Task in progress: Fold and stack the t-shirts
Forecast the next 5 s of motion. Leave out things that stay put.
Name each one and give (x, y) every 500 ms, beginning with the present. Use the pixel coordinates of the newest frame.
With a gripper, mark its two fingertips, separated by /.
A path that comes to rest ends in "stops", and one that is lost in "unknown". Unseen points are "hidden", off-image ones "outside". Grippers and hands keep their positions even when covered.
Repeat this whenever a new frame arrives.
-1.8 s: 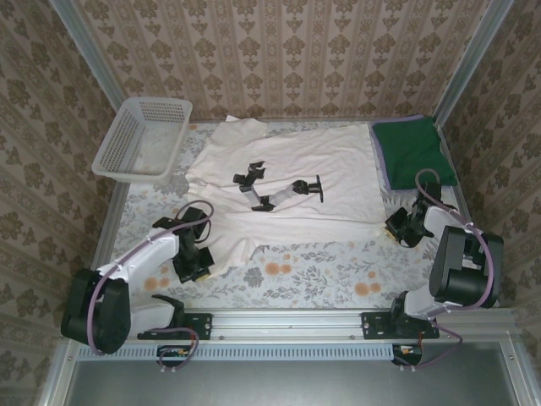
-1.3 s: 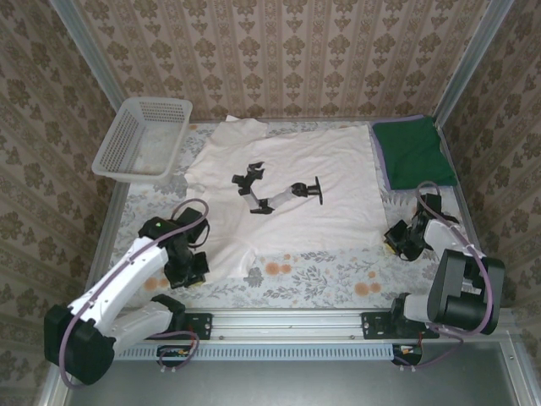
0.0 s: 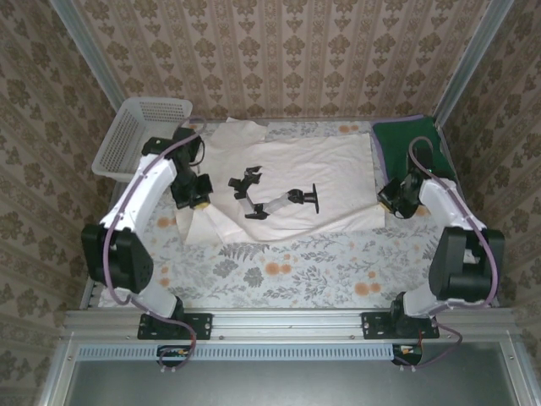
white t-shirt with robot print: (278, 185) (278, 181) (278, 180) (278, 180) (278, 181) (279, 188) (282, 201) stops
robot's left gripper: (204, 206)/(204, 206) (209, 179)/(209, 179) (193, 172)/(206, 167) (208, 223)/(213, 221) (193, 223)/(198, 222) (192, 239)/(197, 237) (184, 258)/(191, 255) (197, 227)/(204, 224) (197, 245)/(201, 242) stops
robot's right gripper: (383, 205)/(384, 206) (382, 201)/(382, 201) (376, 191)/(385, 200) (361, 213)/(366, 217) (362, 215)/(372, 224) (365, 225)/(375, 235) (368, 239)/(380, 251) (329, 197)/(342, 203) (239, 223)/(249, 220) (229, 235)/(239, 227) (227, 236)/(237, 228)

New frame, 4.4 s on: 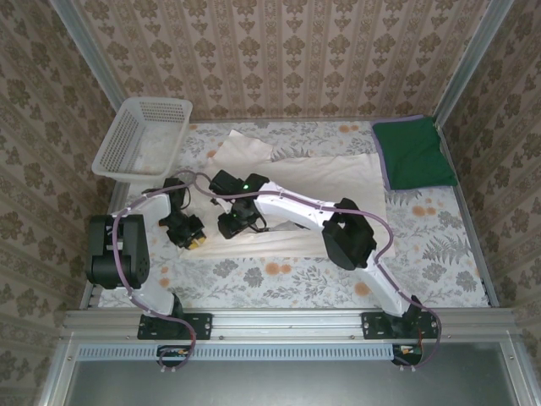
white t-shirt with robot print: (283, 203) (283, 203) (283, 203) (283, 203) (283, 203) (279, 203) (276, 204) (276, 205) (277, 209) (279, 217) (280, 220)
robot's left gripper: (197, 245)/(201, 242) (197, 245)/(201, 242) (196, 245)/(200, 242) (196, 245)/(200, 242) (196, 245)/(200, 243) (195, 245)/(198, 243) (175, 236)/(187, 230) (196, 246)/(203, 243) (194, 252)/(200, 249) (188, 271)/(194, 267) (179, 249)/(190, 242)
robot's right gripper: (228, 233)/(238, 227) (227, 236)/(237, 227) (230, 235)/(236, 230) (233, 233)/(233, 232) (248, 209)/(249, 209) (267, 209)/(268, 209) (286, 202)/(299, 205) (335, 247)/(345, 252) (350, 247)/(357, 254) (352, 259)/(360, 267) (352, 252)/(365, 265)

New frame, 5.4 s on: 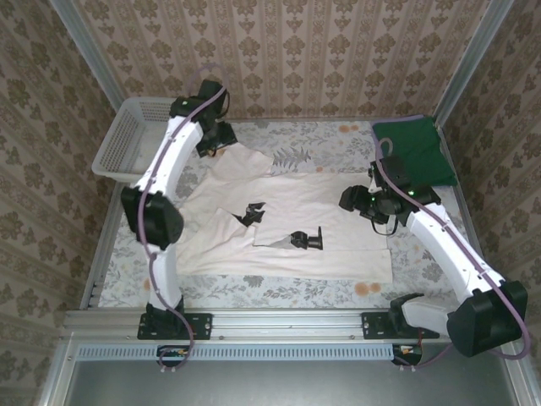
robot's left gripper: (210, 152)/(228, 144) (215, 145)/(229, 139) (226, 140)/(239, 134) (229, 142)/(240, 139) (231, 143)/(238, 142) (236, 142)/(236, 142) (236, 144)/(236, 144) (237, 143)/(237, 143) (238, 142)/(238, 142) (240, 137)/(240, 137) (239, 137)/(239, 137)
robot's right gripper: (344, 204)/(363, 212) (357, 200)/(377, 210) (351, 177)/(368, 185) (353, 176)/(370, 184) (354, 177)/(370, 185) (367, 177)/(380, 185) (377, 168)/(383, 172) (377, 168)/(383, 172) (374, 170)/(382, 175) (377, 175)/(380, 176) (377, 174)/(377, 174)

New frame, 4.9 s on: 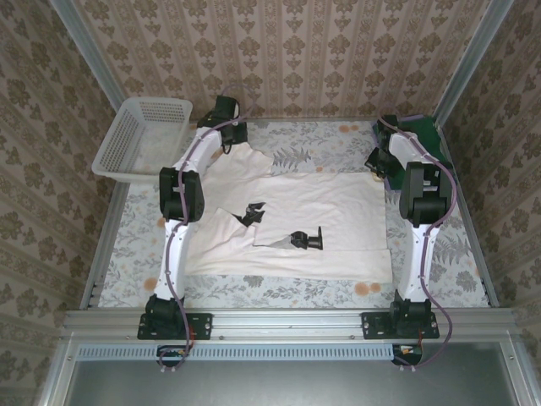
white t-shirt with robot print: (280, 220) (280, 219) (280, 221) (278, 228) (279, 235) stops
robot's left gripper: (239, 137)/(239, 137) (235, 138)/(235, 138) (228, 151)/(228, 151) (214, 180)/(214, 180) (204, 206)/(204, 206) (170, 209)/(187, 205) (186, 188)/(203, 184) (198, 183)/(210, 180) (202, 187)/(209, 186) (197, 187)/(197, 187) (186, 186)/(186, 186)
robot's right gripper: (378, 175)/(378, 175) (380, 166)/(380, 167) (382, 176)/(382, 177) (380, 193)/(380, 193) (385, 202)/(386, 202) (392, 211)/(400, 216) (366, 205)/(373, 209) (354, 207)/(360, 210) (352, 203)/(357, 206) (356, 202)/(359, 205) (358, 200)/(363, 205)

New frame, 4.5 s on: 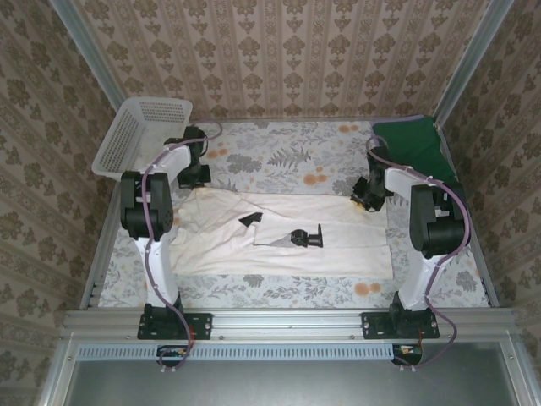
robot's left gripper: (197, 187)/(197, 187) (186, 186)/(186, 186) (180, 178)/(187, 177) (212, 173)/(214, 172) (203, 184)/(204, 184) (194, 176)/(199, 175) (224, 179)/(228, 178) (221, 192)/(225, 191) stops
robot's right gripper: (356, 202)/(359, 205) (358, 200)/(363, 205) (357, 195)/(365, 202) (359, 192)/(365, 199) (361, 200)/(368, 205) (360, 187)/(369, 194) (265, 174)/(273, 177) (247, 186)/(254, 187) (247, 193)/(254, 193) (244, 193)/(251, 194) (245, 197)/(252, 197)

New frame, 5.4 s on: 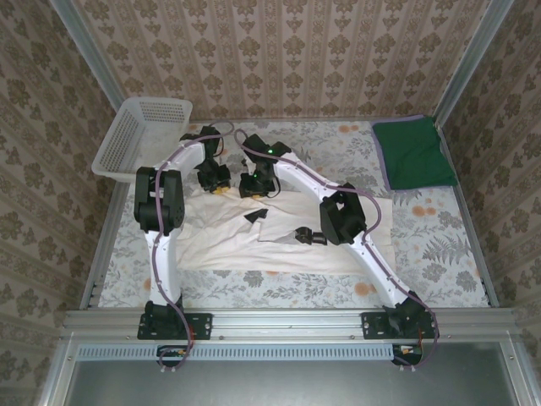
white t-shirt with robot print: (283, 232) (283, 232) (283, 232) (283, 232) (283, 232) (282, 231) (281, 228) (280, 223) (295, 211) (301, 205) (300, 203)
robot's left gripper: (221, 192)/(225, 191) (221, 192)/(225, 191) (220, 192)/(225, 191) (219, 192)/(223, 190) (219, 191)/(223, 190) (216, 189)/(222, 187) (220, 182)/(227, 180) (223, 189)/(231, 187) (252, 157)/(261, 154) (275, 142)/(291, 135) (232, 157)/(242, 152)
robot's right gripper: (244, 197)/(251, 197) (248, 199)/(248, 199) (243, 200)/(243, 200) (249, 213)/(249, 213) (258, 220)/(258, 220) (276, 215)/(285, 216) (343, 203)/(351, 209) (359, 210)/(367, 218) (361, 210)/(371, 218) (340, 235)/(351, 239) (329, 259)/(339, 261)

